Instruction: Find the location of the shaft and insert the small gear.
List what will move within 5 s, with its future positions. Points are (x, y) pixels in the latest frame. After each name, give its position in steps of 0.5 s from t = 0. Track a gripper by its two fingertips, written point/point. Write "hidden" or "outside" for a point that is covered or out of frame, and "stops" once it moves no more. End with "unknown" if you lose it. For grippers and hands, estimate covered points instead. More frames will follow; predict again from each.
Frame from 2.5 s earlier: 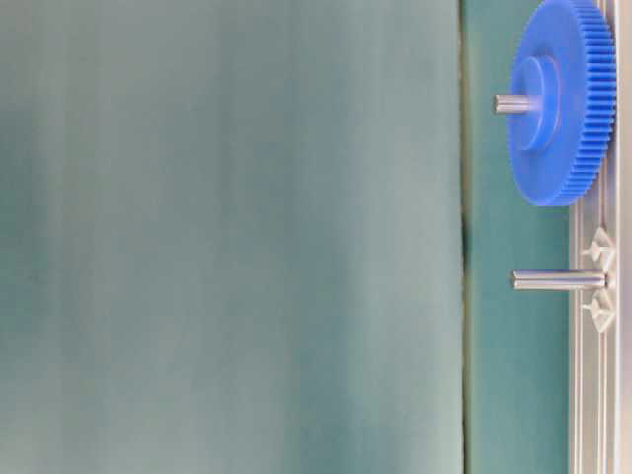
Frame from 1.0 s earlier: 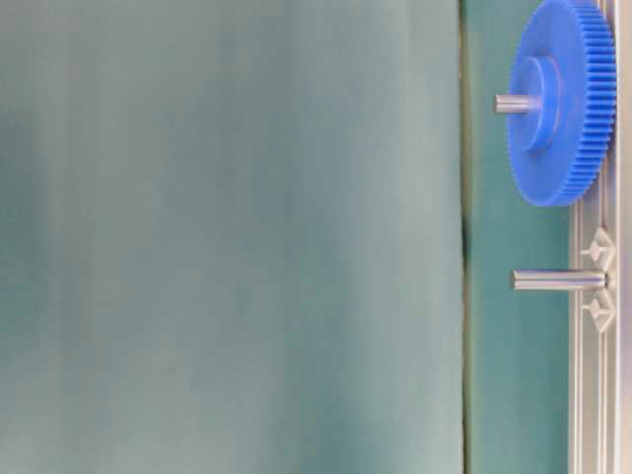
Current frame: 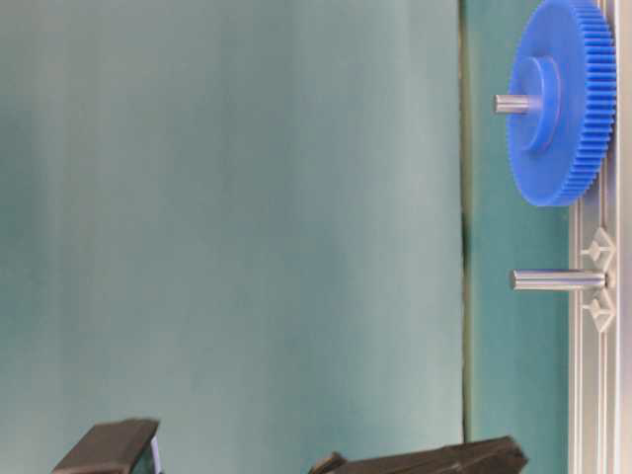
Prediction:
robot's left gripper: (509, 450)/(512, 454) (564, 421)/(567, 424) (614, 384)/(618, 387) outside outside outside outside outside outside outside outside

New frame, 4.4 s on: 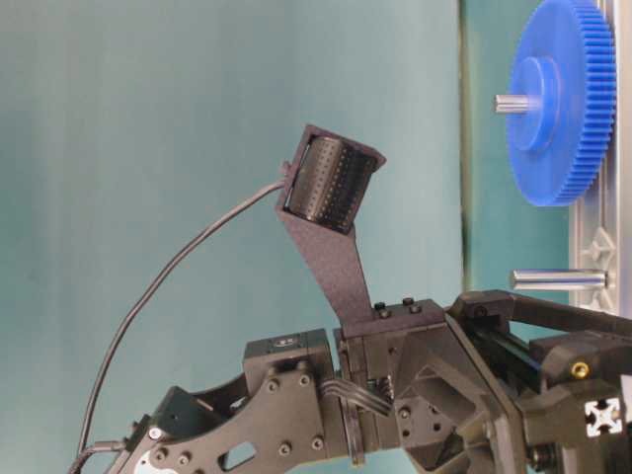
small blue gear: hidden hidden hidden hidden hidden hidden hidden hidden (536, 318) (506, 306) (466, 291)
robot's left gripper: outside outside outside outside outside outside outside (578, 306)/outside (476, 284)/(524, 316) (429, 273)/(464, 301) (409, 264)/(438, 282)

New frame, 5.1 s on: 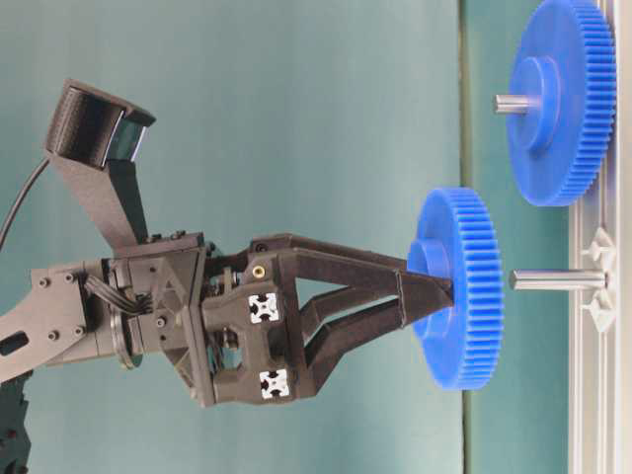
small blue gear: (458, 288) (459, 280) (477, 270) (497, 271) (512, 279) (512, 280) (511, 281) (511, 281) (511, 281) (553, 281) (581, 280)
robot's left gripper: (407, 263)/(436, 281) (399, 251)/(426, 264) (428, 250)/(459, 261) (449, 252)/(483, 263) (465, 261)/(502, 274) (466, 269)/(501, 279) (468, 272)/(504, 283) (467, 271)/(502, 282) (466, 272)/(505, 282) (459, 272)/(502, 284) (425, 255)/(462, 264)

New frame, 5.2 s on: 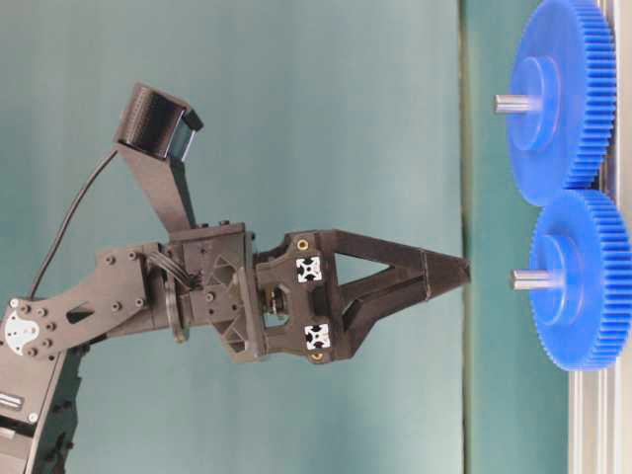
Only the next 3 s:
robot's left gripper: (425, 256)/(462, 264) (426, 256)/(464, 266) (391, 262)/(420, 269) (356, 277)/(378, 282) (338, 286)/(357, 293) (307, 297)/(316, 306) (301, 310)/(308, 322)

